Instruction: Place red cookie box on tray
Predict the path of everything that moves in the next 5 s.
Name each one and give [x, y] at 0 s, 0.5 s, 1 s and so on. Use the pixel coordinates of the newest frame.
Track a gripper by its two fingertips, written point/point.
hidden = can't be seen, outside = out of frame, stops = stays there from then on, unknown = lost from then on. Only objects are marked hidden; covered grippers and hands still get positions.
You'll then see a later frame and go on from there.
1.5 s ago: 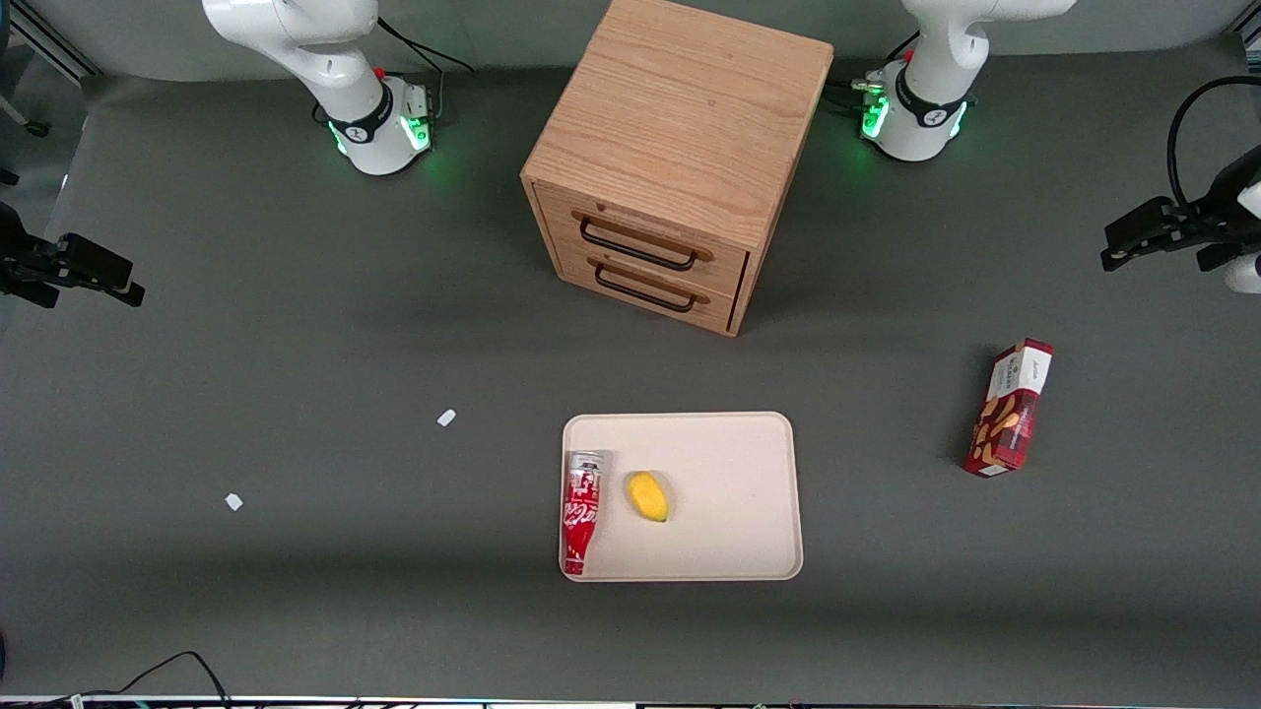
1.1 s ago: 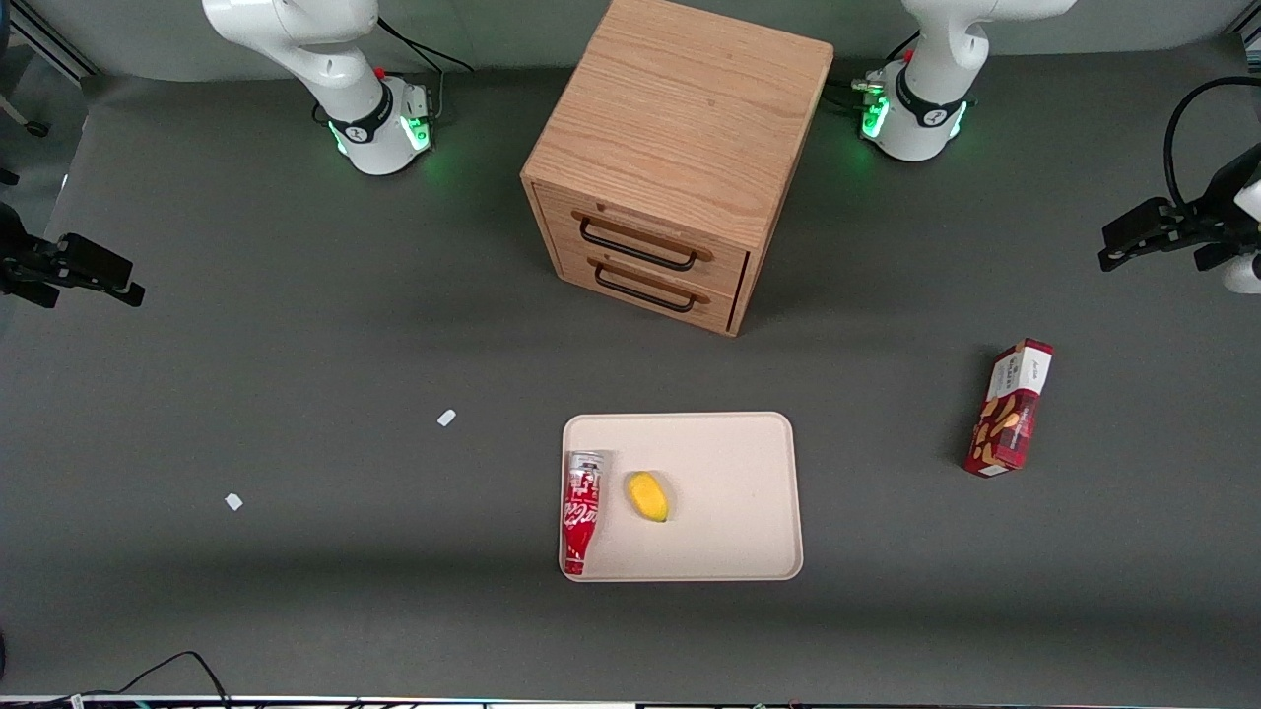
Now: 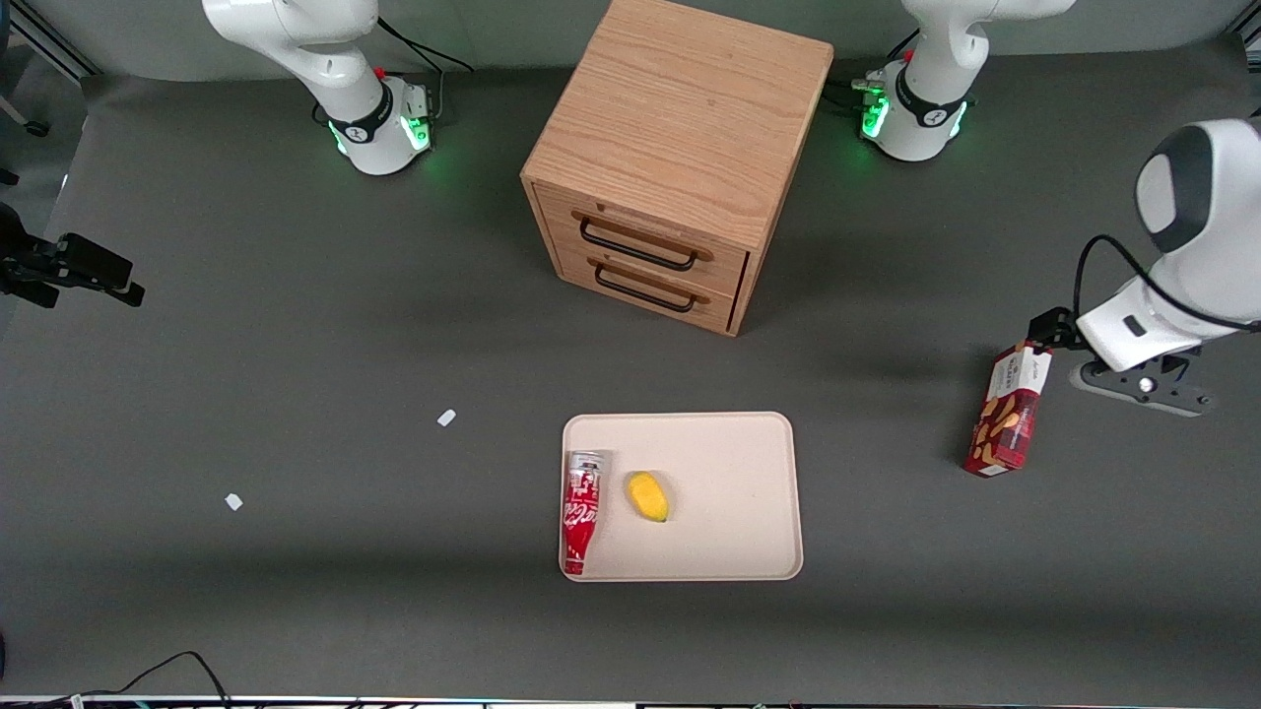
red cookie box: [1009, 408] [1009, 408] [1009, 408] [1008, 408] [1011, 408] [1037, 409] [1048, 403] [947, 423] [835, 457] [786, 471] [777, 474]
gripper: [1040, 349]/[1113, 366] [1009, 387]/[1071, 407] [991, 397]/[1048, 416] [990, 403]/[1022, 413] [998, 405]/[1010, 409] [1025, 409]/[1035, 412] [1037, 404]/[1049, 406] [939, 413]/[951, 414] [818, 464]/[829, 464] [771, 471]/[781, 471] [766, 476]/[780, 476]

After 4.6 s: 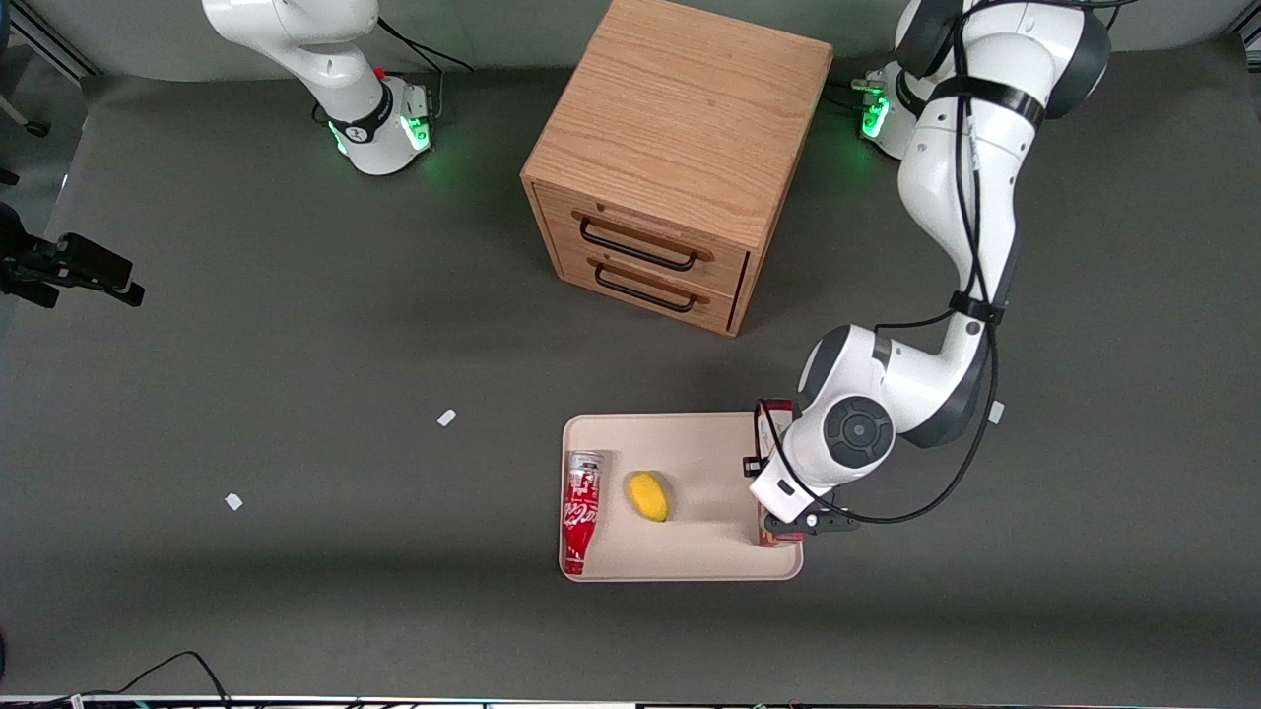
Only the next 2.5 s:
gripper: [770, 474]/[779, 473] [762, 478]/[784, 477] [755, 493]/[811, 488] [847, 472]/[912, 459] [1007, 362]/[1084, 352] [1088, 283]/[1172, 280]

